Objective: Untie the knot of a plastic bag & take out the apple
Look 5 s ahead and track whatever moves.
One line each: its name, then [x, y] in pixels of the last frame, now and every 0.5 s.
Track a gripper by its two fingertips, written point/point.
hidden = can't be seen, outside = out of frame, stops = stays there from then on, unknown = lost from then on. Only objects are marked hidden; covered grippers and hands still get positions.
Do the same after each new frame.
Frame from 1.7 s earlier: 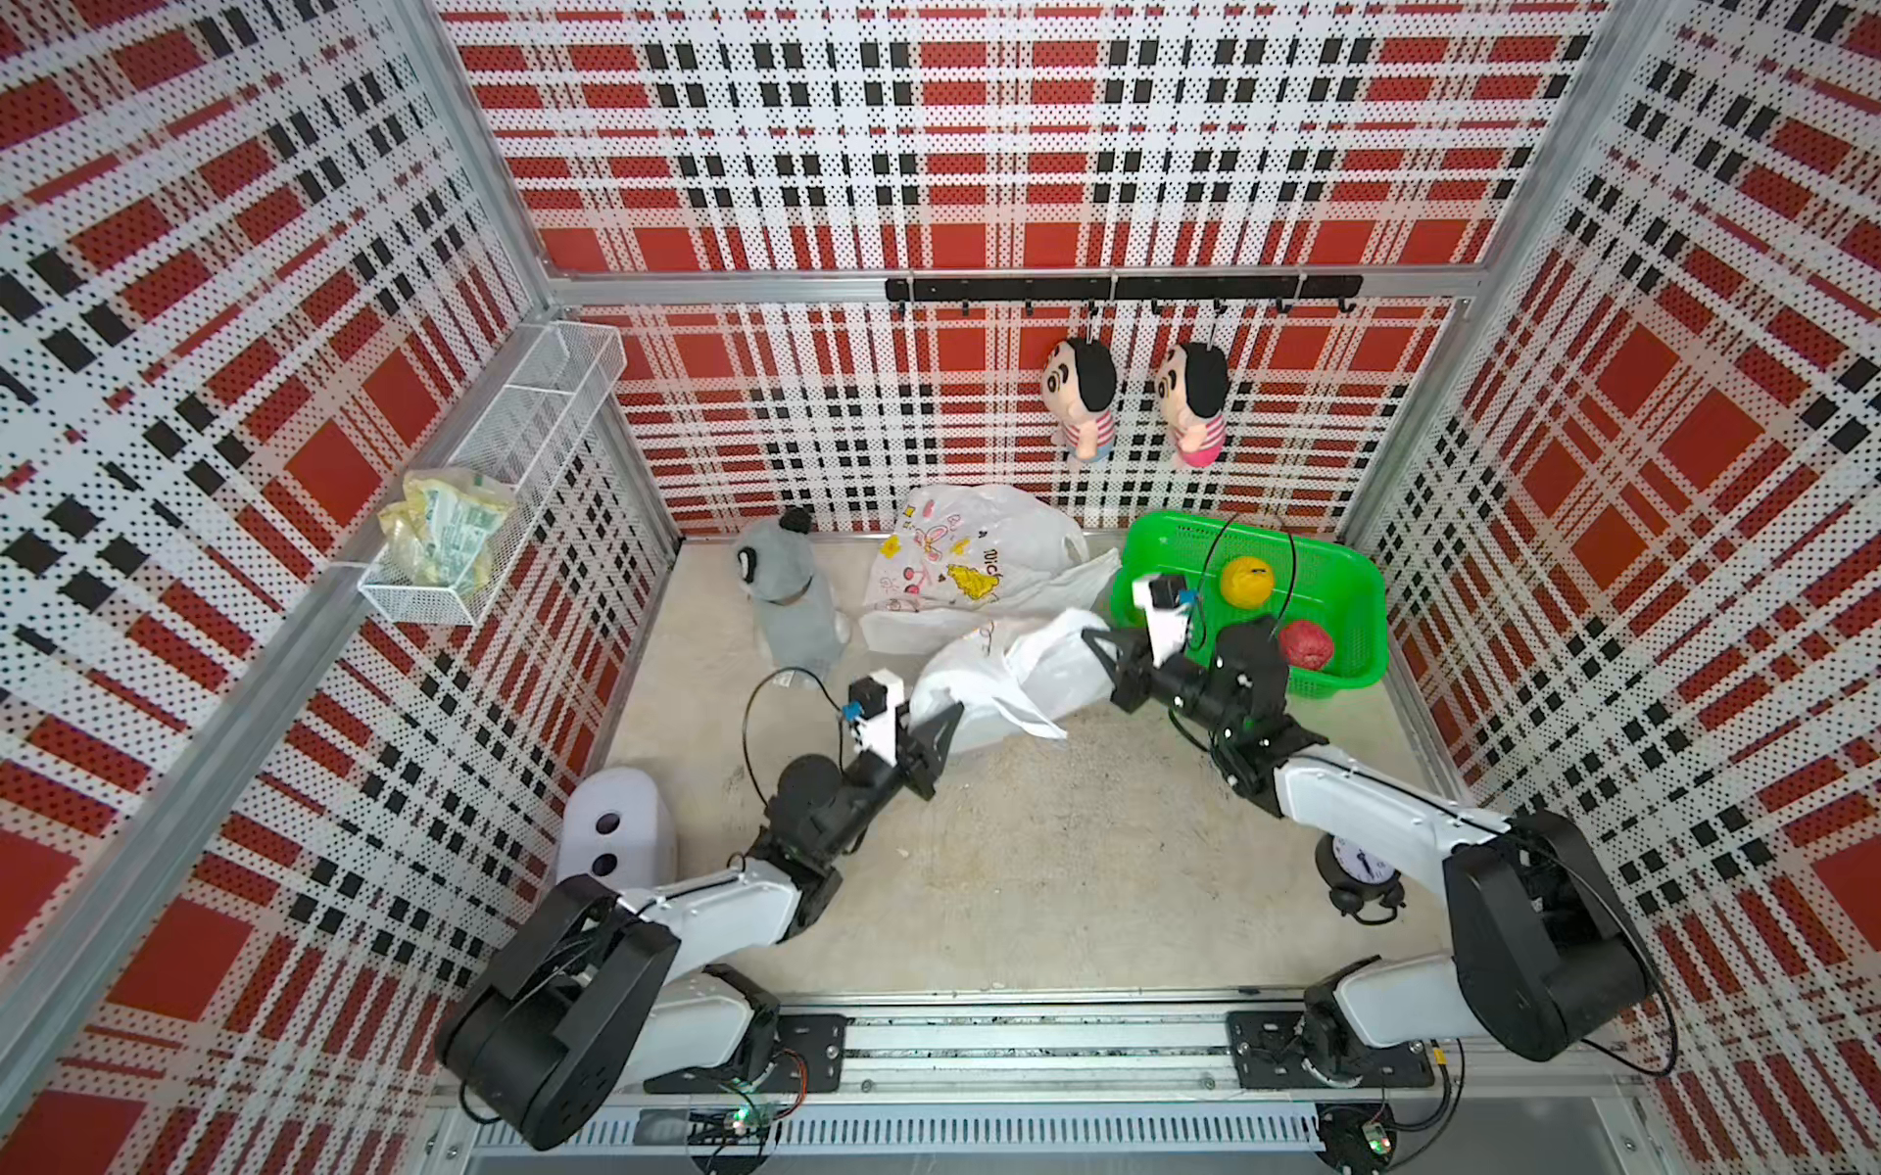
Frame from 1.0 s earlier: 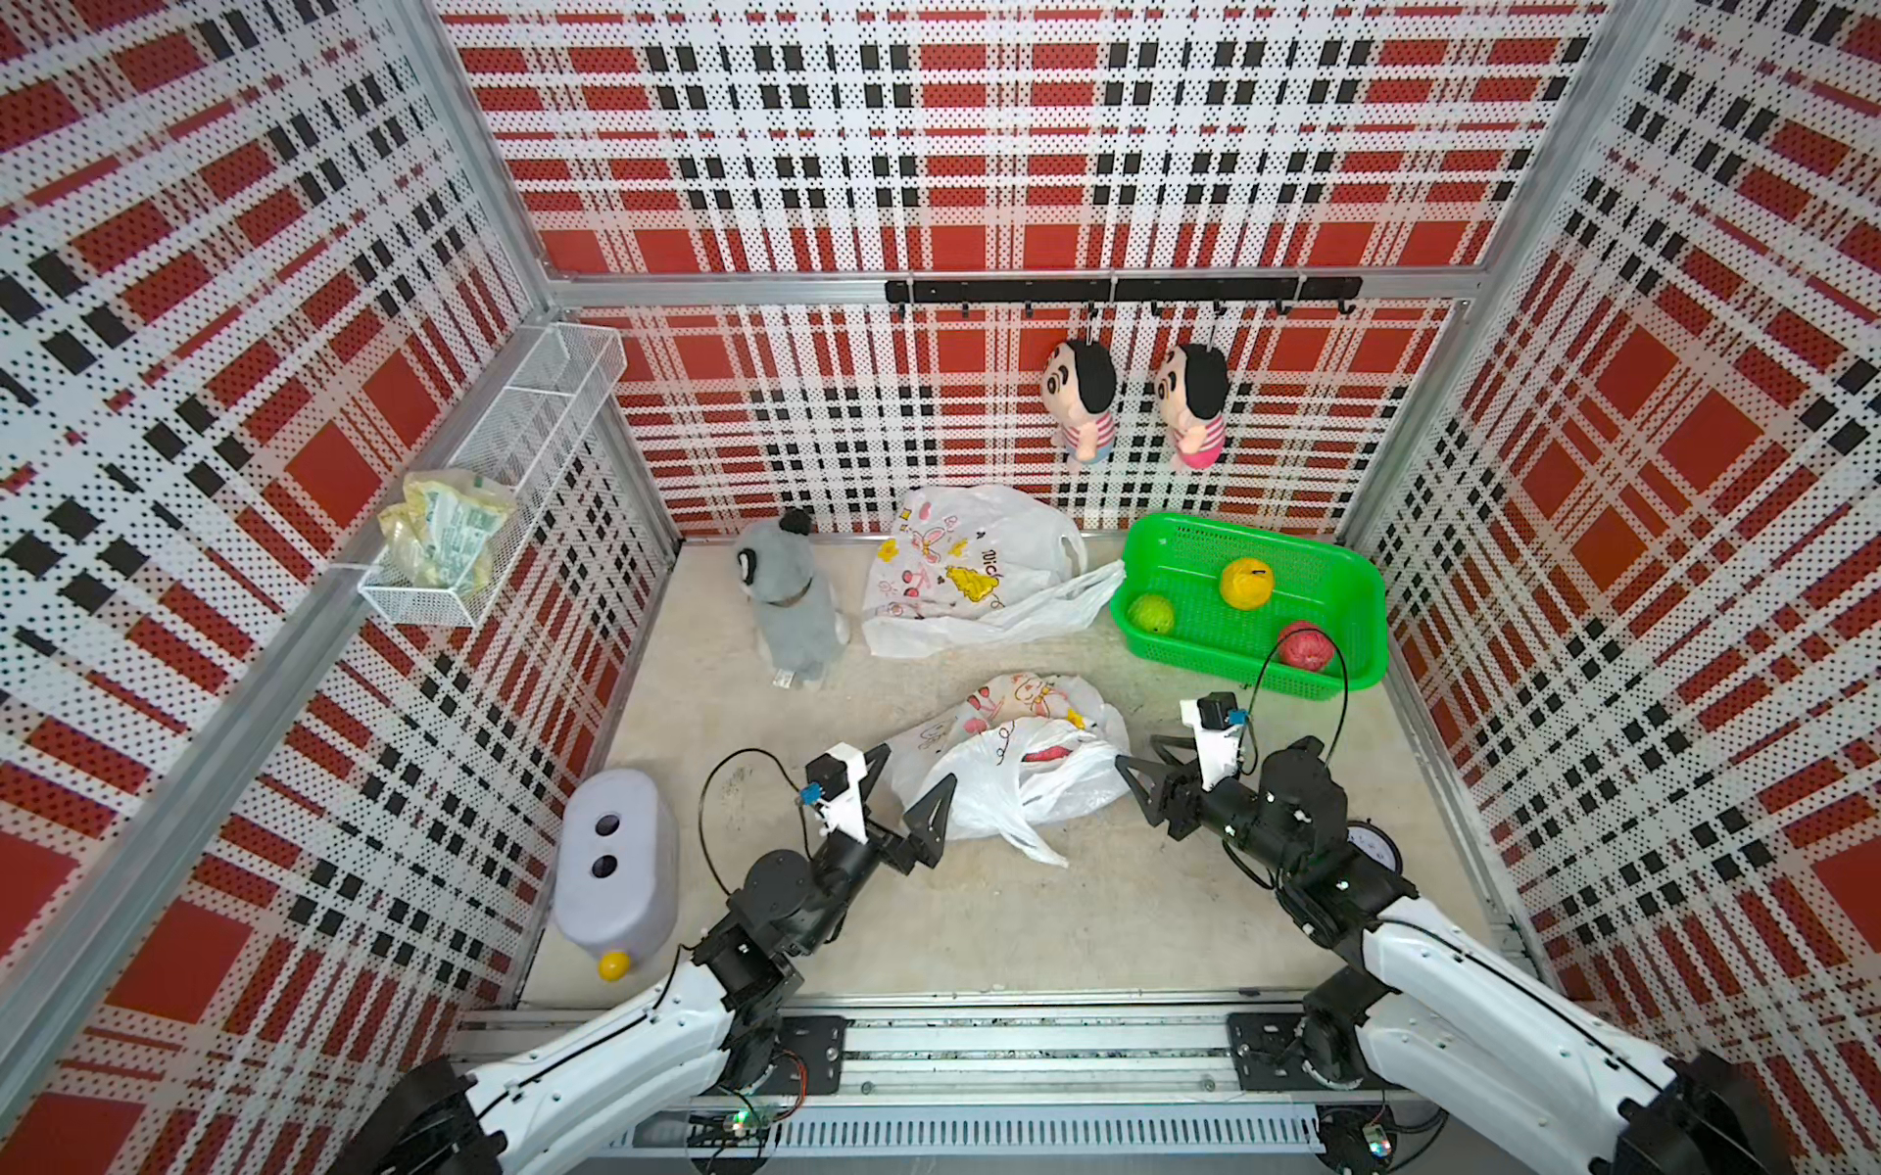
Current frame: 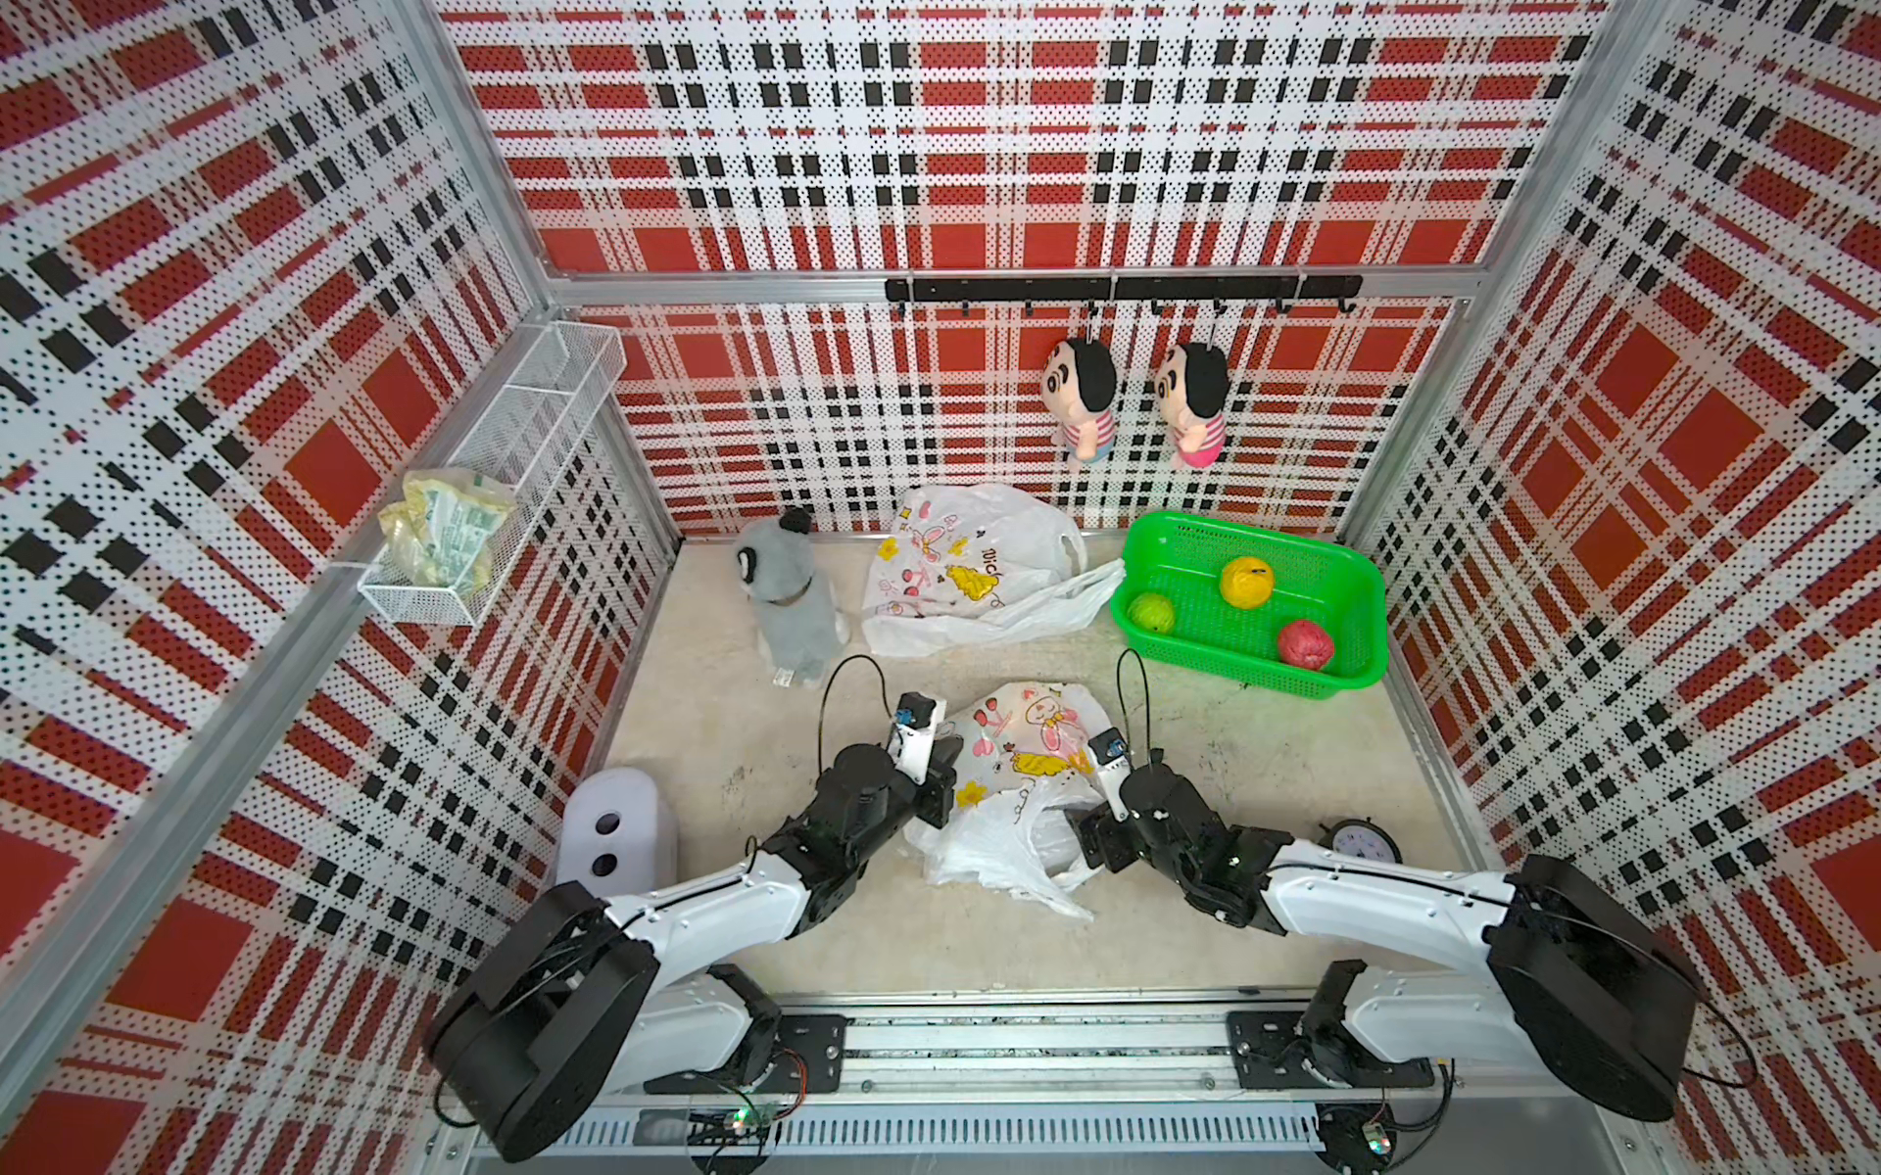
white printed plastic bag: [1017, 787] [1016, 777] [1014, 766] [1011, 764] [1008, 764] [1008, 760] [1008, 757] stops
robot's left gripper: [959, 744]/[961, 745] [962, 722]/[992, 743] [979, 714]/[1033, 763] [1001, 712]/[1026, 735] [1009, 717]/[1011, 718] stops
robot's right gripper: [1068, 813]/[1120, 784] [1052, 759]/[1093, 736] [1062, 725]/[1064, 724] [1073, 758]/[1105, 734] [1038, 792]/[1064, 767] [1035, 775]/[1063, 760] [1051, 831]/[1072, 820] [1033, 778]/[1046, 767] [1084, 807]/[1102, 786] [1021, 748]/[1030, 741] [1008, 727]/[1030, 721]

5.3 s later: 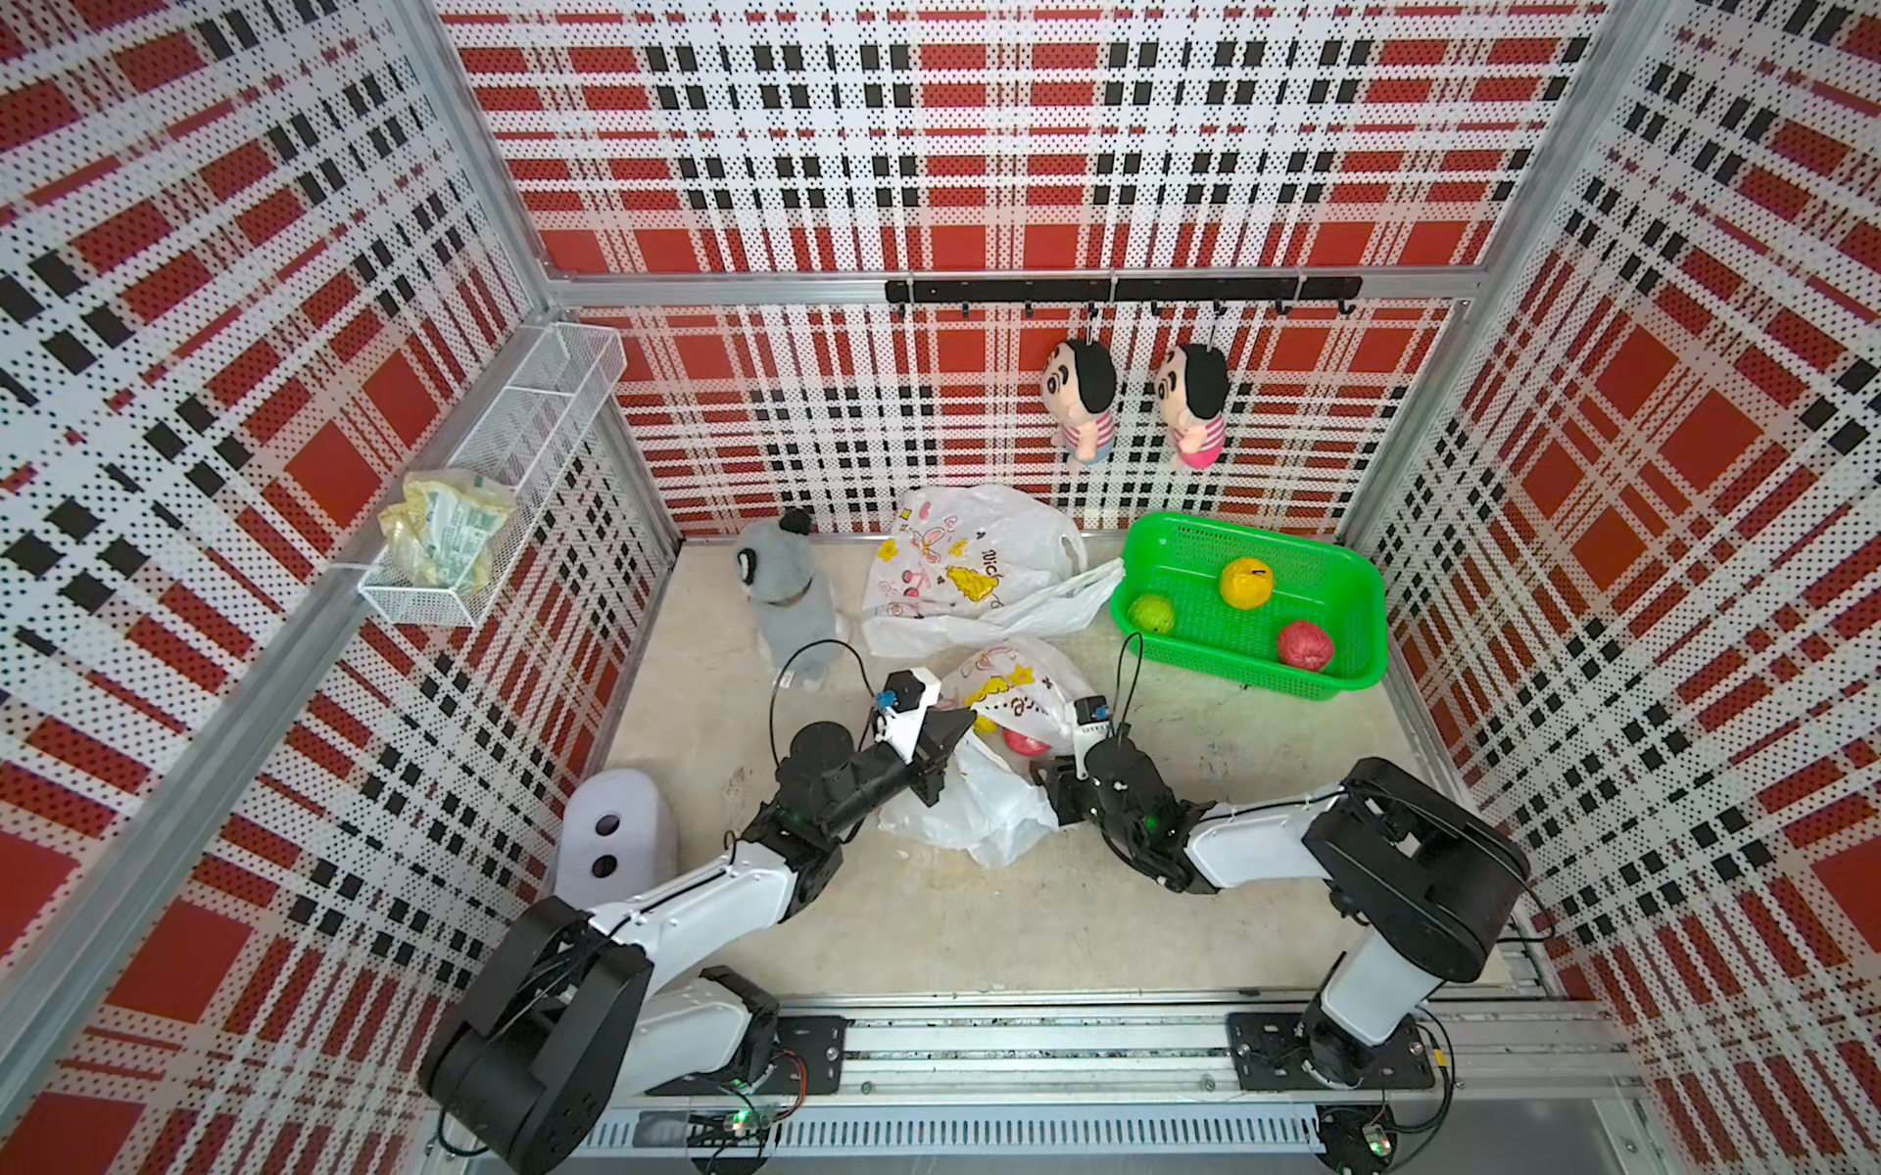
red apple: [1026, 743] [1023, 743] hidden hidden [1028, 748] [1030, 768] [1088, 685] [1166, 591] [1208, 598] [1220, 612] [1224, 614]
robot's left gripper: [971, 712]/[973, 713] [968, 718]/[969, 719] [987, 723]/[987, 724] [992, 725]/[993, 726] [984, 719]/[985, 720] [975, 718]/[976, 719] [970, 710]/[971, 711] [971, 711]/[972, 711] [958, 695]/[959, 696] [923, 672]/[942, 682] [904, 696]/[944, 699]
robot's right gripper: [1033, 765]/[1058, 761] [1019, 779]/[1046, 770] [991, 718]/[1039, 703] [993, 707]/[1041, 697] [1002, 754]/[1034, 740] [1021, 811]/[1050, 791] [1055, 731]/[1087, 708] [1162, 588]/[1197, 594] [1150, 620]/[1220, 621] [1013, 781]/[1032, 761] [966, 786]/[999, 752]

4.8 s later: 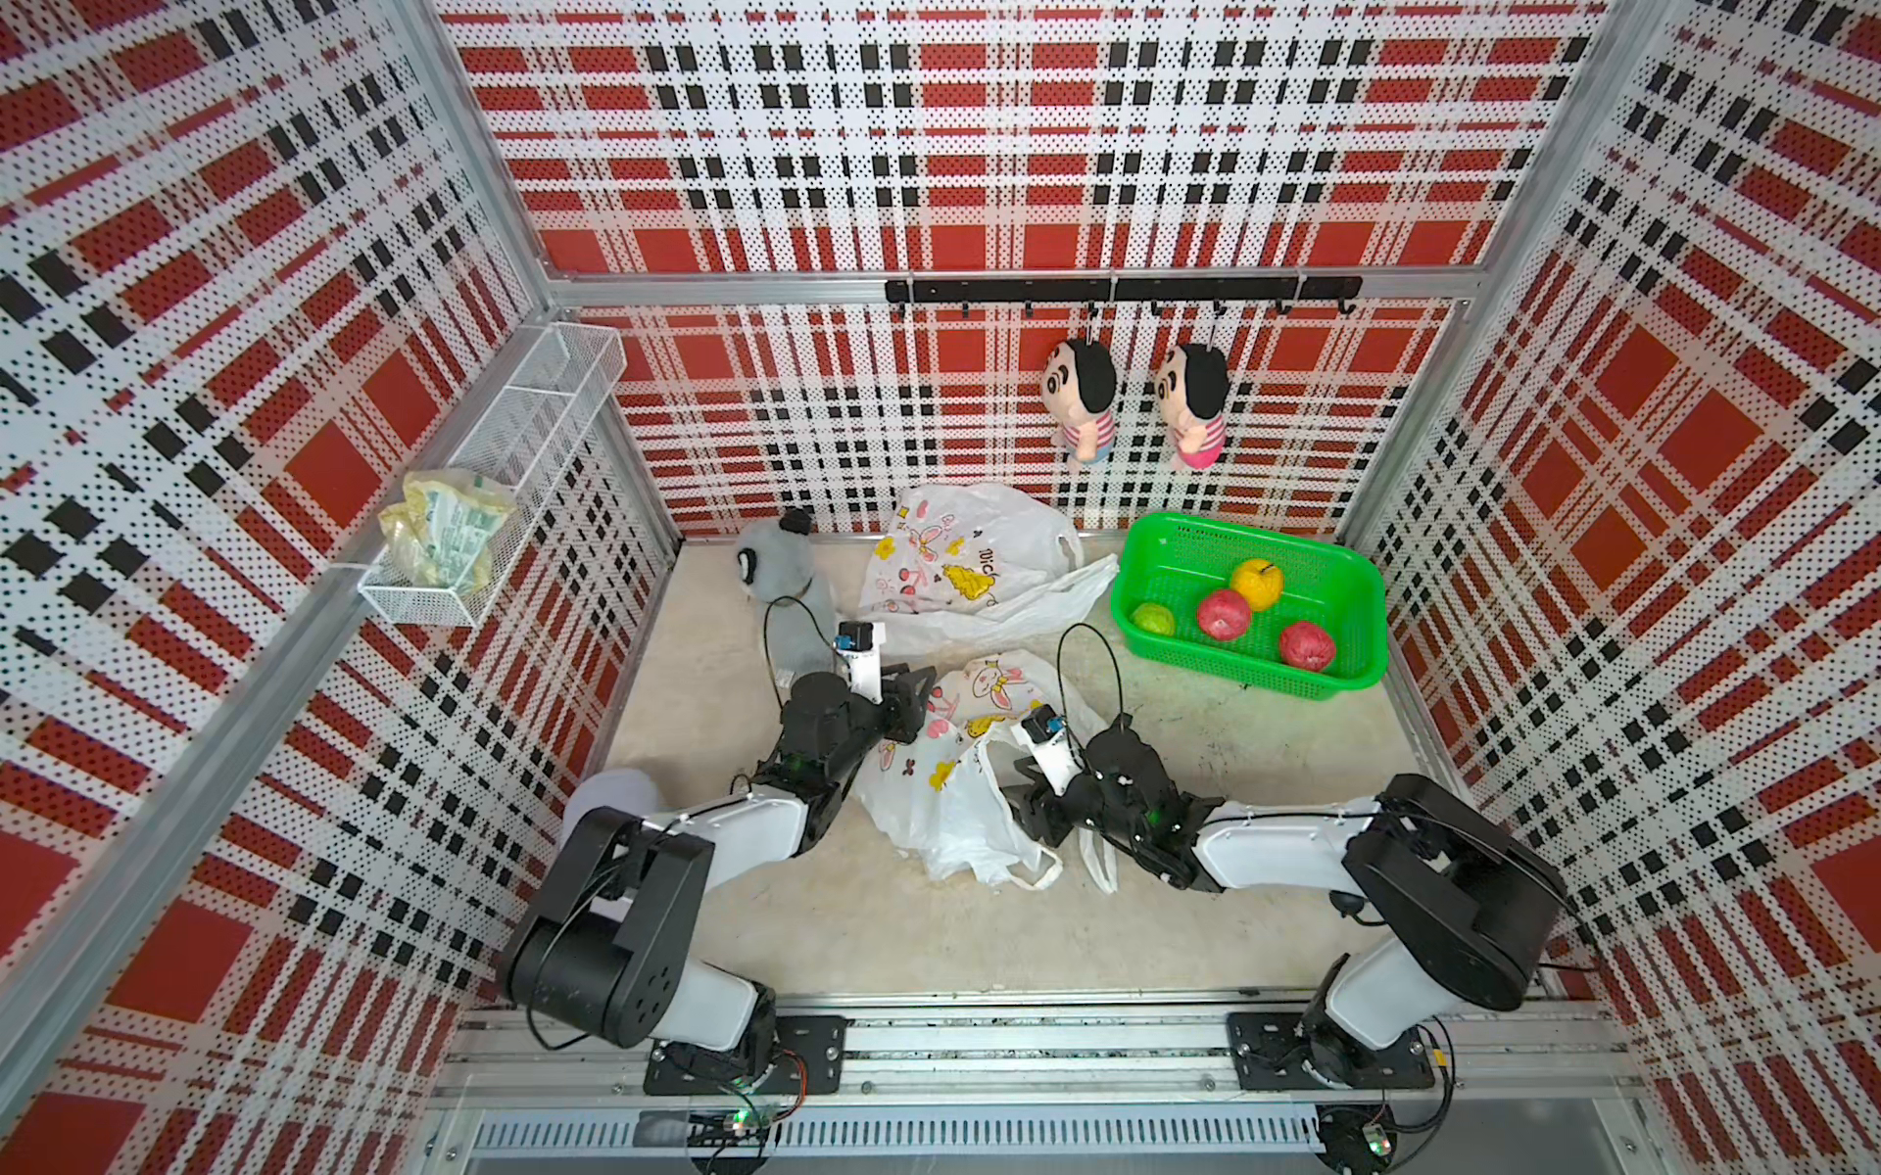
green fruit: hidden hidden hidden hidden [982, 758] [1043, 730] hidden [1202, 629] stops
robot's left gripper: [909, 669]/[935, 674] [928, 692]/[945, 692] [941, 691]/[942, 691] [944, 698]/[945, 698] [935, 694]/[936, 694] [933, 694]/[934, 694] [930, 681]/[941, 681] [931, 658]/[975, 667] [968, 662]/[1002, 667] [964, 658]/[994, 660] [956, 619]/[996, 624]
robot's right gripper: [990, 794]/[1014, 768] [938, 783]/[980, 740] [916, 764]/[965, 722] [926, 756]/[959, 731] [961, 772]/[995, 745] [996, 759]/[1032, 730] [1184, 601]/[1230, 606] [1200, 564]/[1269, 576] [1006, 790]/[1030, 765] [965, 755]/[988, 742] [972, 728]/[1008, 716]

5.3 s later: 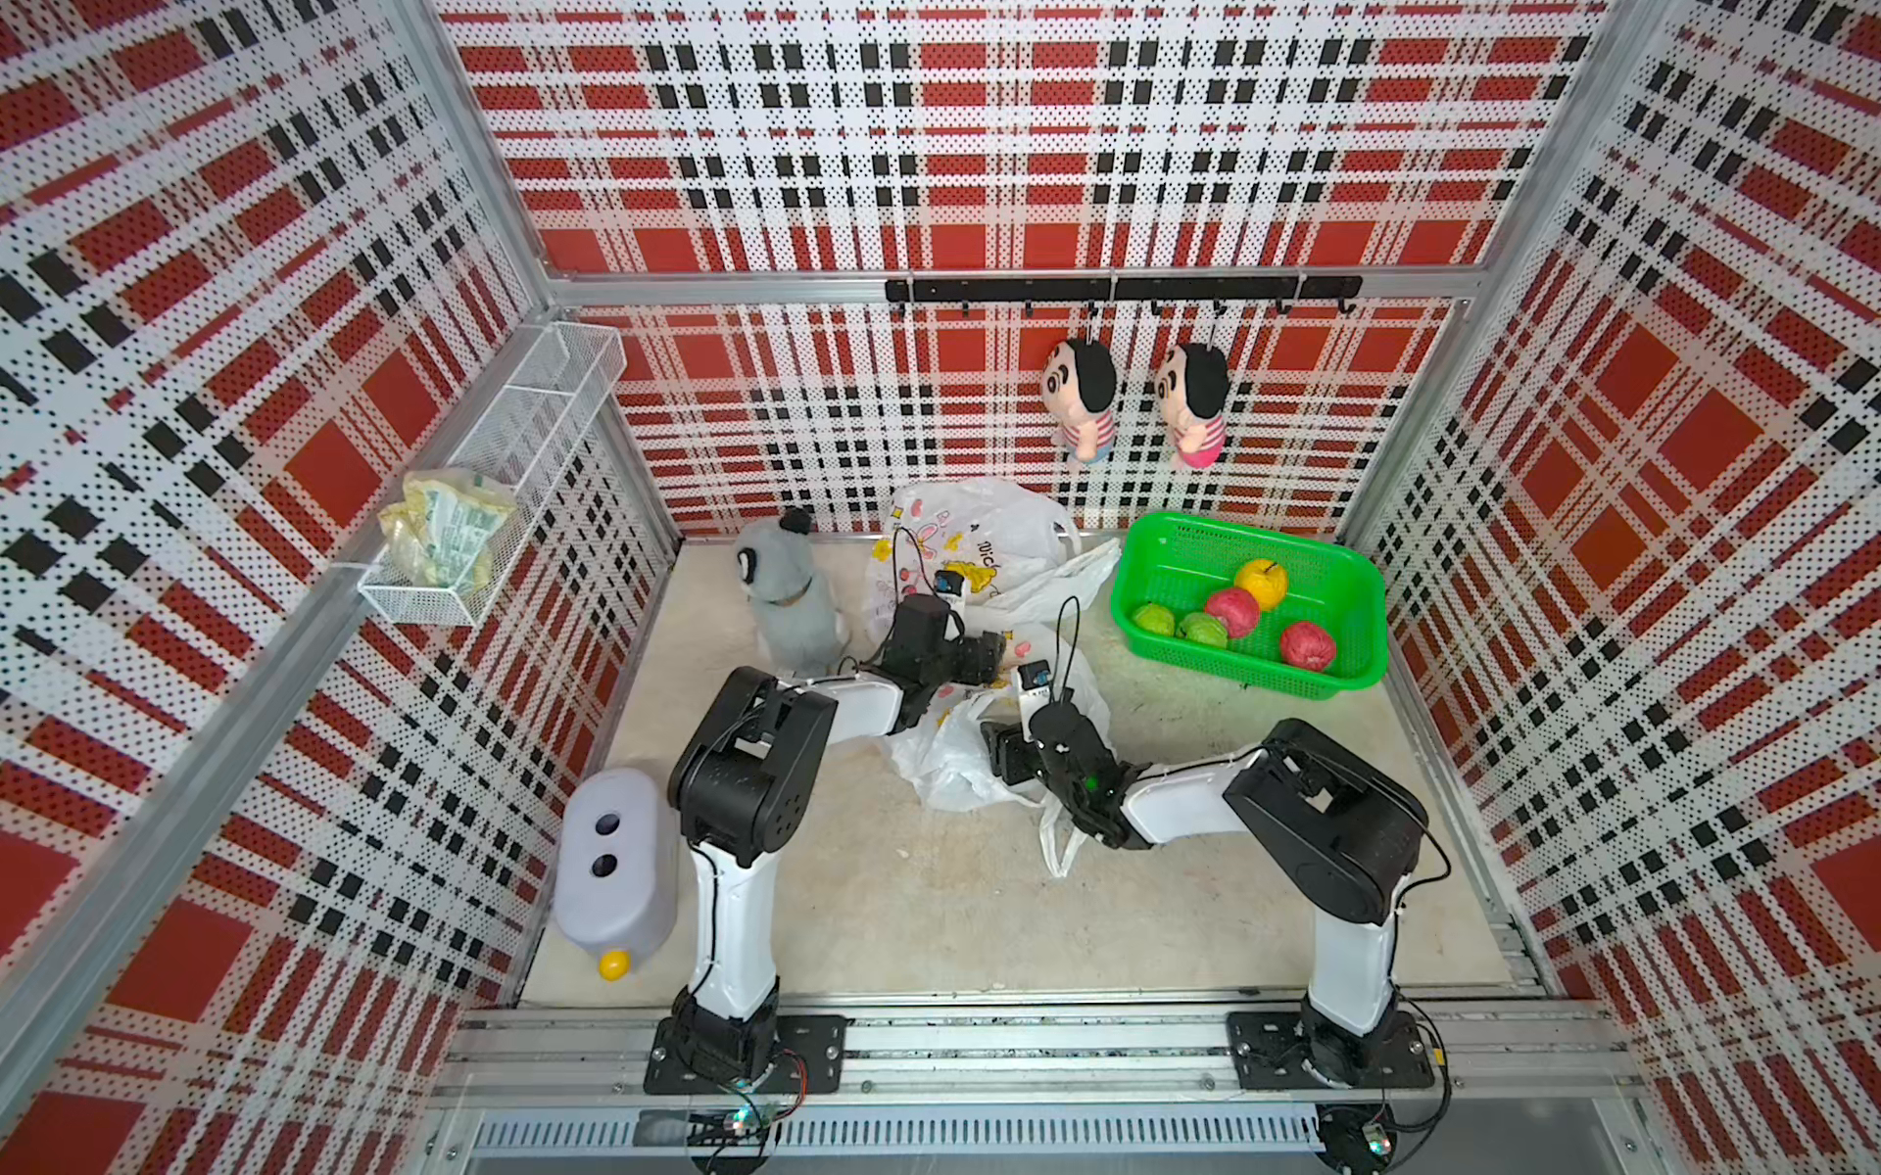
white printed plastic bag: [993, 726] [998, 726] [1004, 723] [1007, 716] [1012, 710] [1021, 706] [1019, 721] [1021, 737] [1029, 740] stops
robot's left gripper: [959, 638]/[1007, 644] [990, 635]/[1008, 638] [1004, 633]/[1006, 634] [1012, 620]/[1013, 620] [1004, 642]/[1004, 642] [1004, 647]/[1012, 648] [988, 622]/[1039, 637] [1015, 640]/[1055, 653] [1026, 655]/[1052, 666] stops
robot's right gripper: [983, 726]/[1022, 715] [1021, 759]/[1056, 746] [1026, 750]/[1061, 737] [1030, 745]/[1074, 731] [1018, 691]/[1073, 682] [1027, 678]/[1083, 673] [1038, 731]/[1065, 725] [1040, 751]/[1078, 742] [1053, 732]/[1100, 721] [1020, 695]/[1081, 678] [1029, 704]/[1065, 693]

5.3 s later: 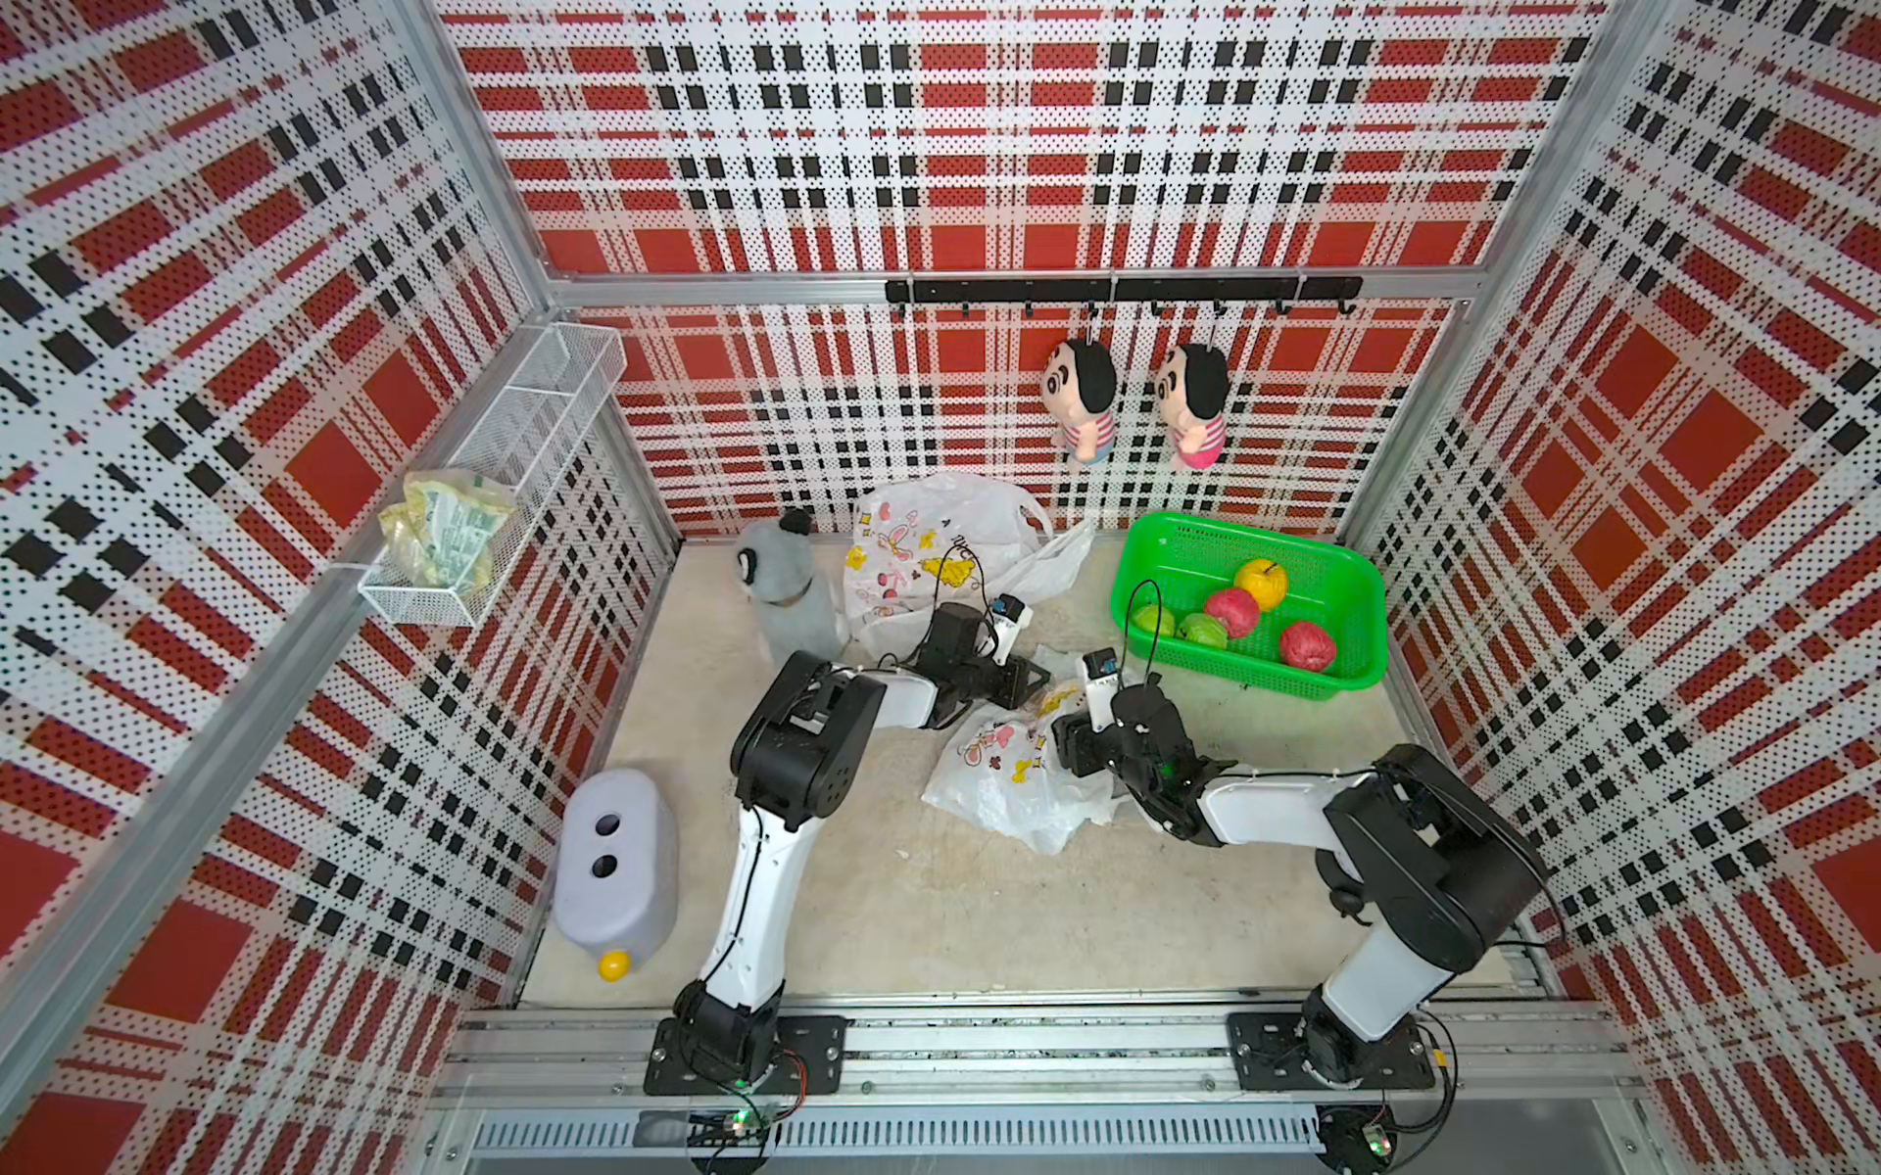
robot's right gripper: [1045, 719]/[1081, 707] [1054, 748]/[1100, 732] [1075, 767]/[1100, 757] [1054, 751]/[1087, 739] [1018, 724]/[1065, 706] [1030, 745]/[1065, 730] [1074, 785]/[1111, 769] [1063, 761]/[1093, 748] [1032, 746]/[1072, 730] [1019, 748]/[1065, 733] [1044, 744]/[1079, 728]

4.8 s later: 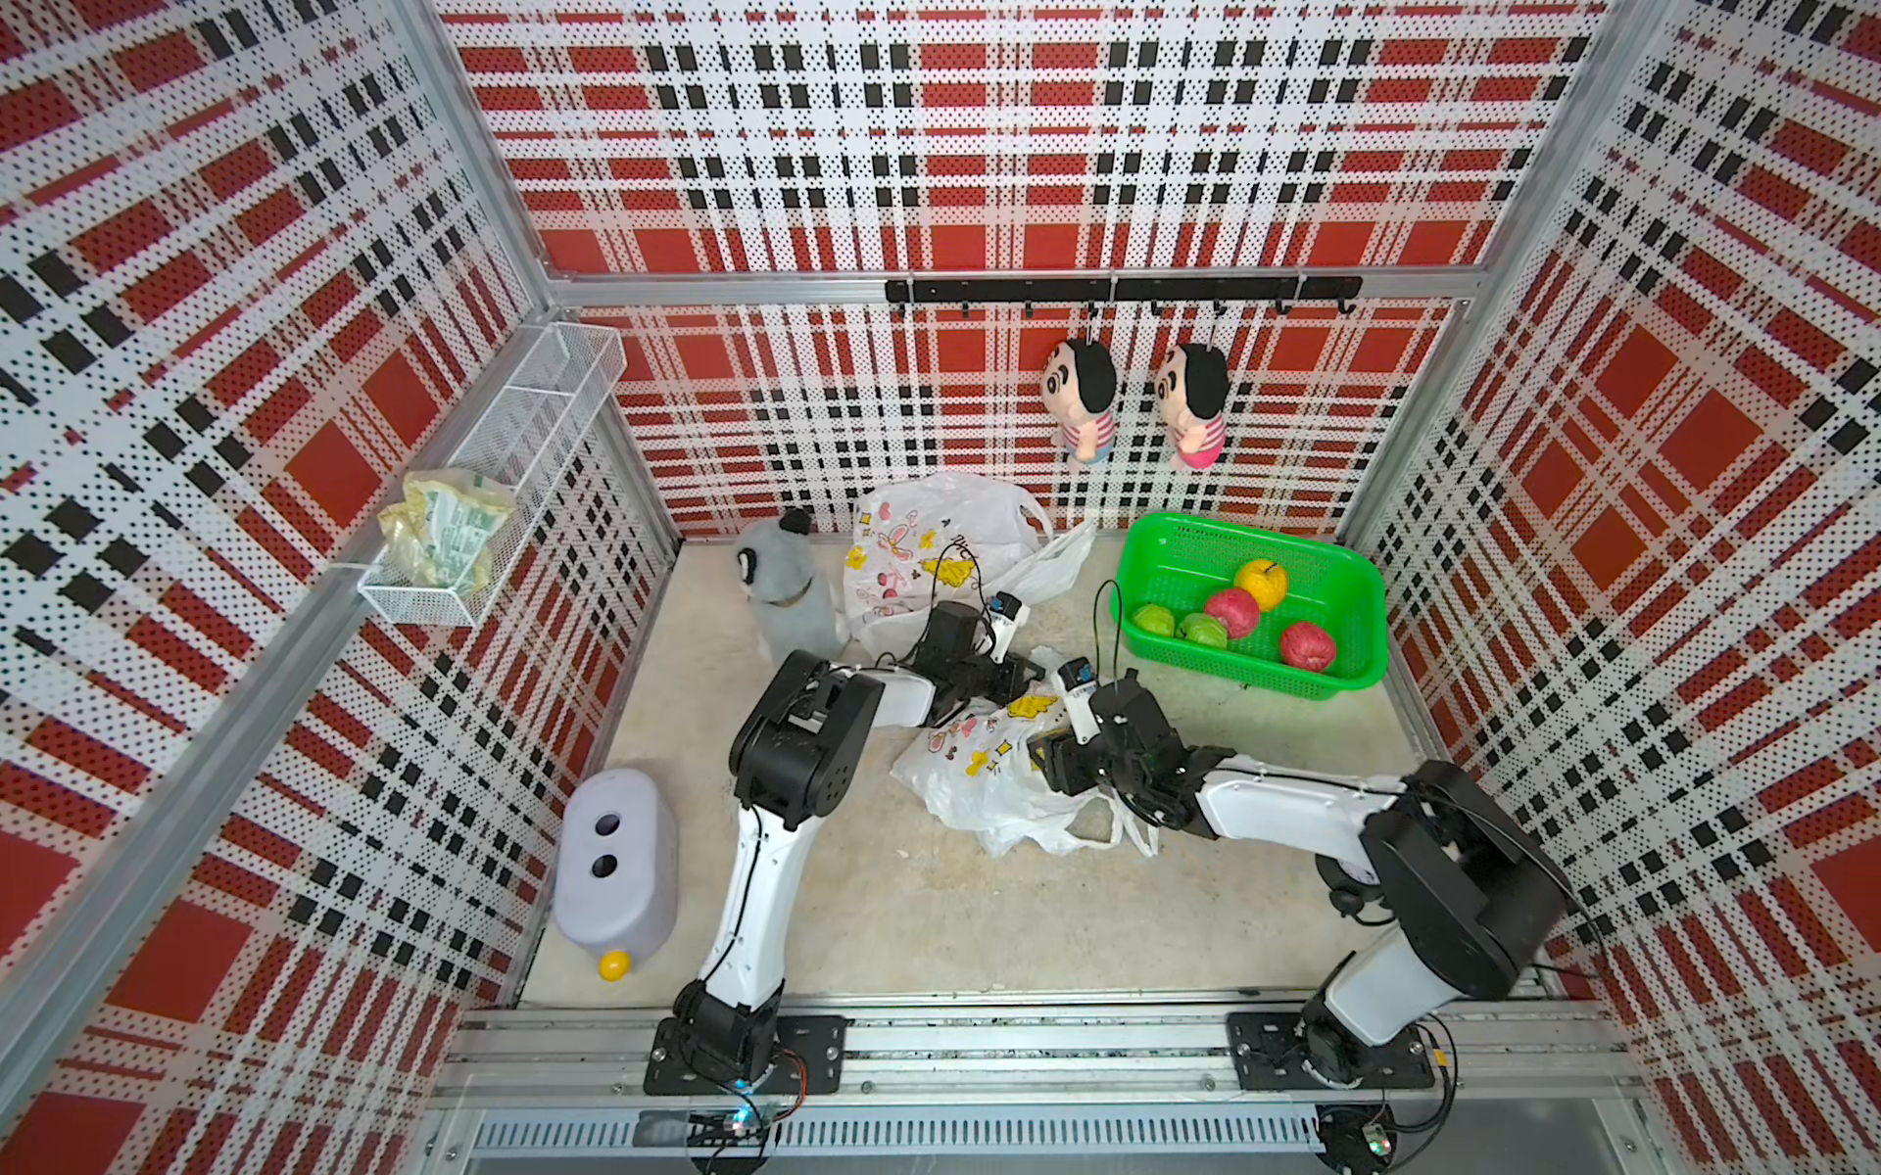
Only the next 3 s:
yellow fruit: [1049, 755] [1073, 767] [1179, 611] [1173, 572] stops
robot's left gripper: [1035, 670]/[1045, 674] [1035, 668]/[1043, 671] [1011, 646]/[1039, 658] [881, 641]/[940, 649] [708, 724]/[779, 691] [669, 747]/[741, 713] [712, 714]/[786, 694]
robot's right gripper: [1031, 748]/[1066, 734] [1055, 757]/[1086, 737] [1160, 594]/[1203, 594] [1164, 564]/[1230, 573] [1217, 673]/[1293, 678] [1215, 724]/[1290, 723] [1243, 677]/[1319, 686]

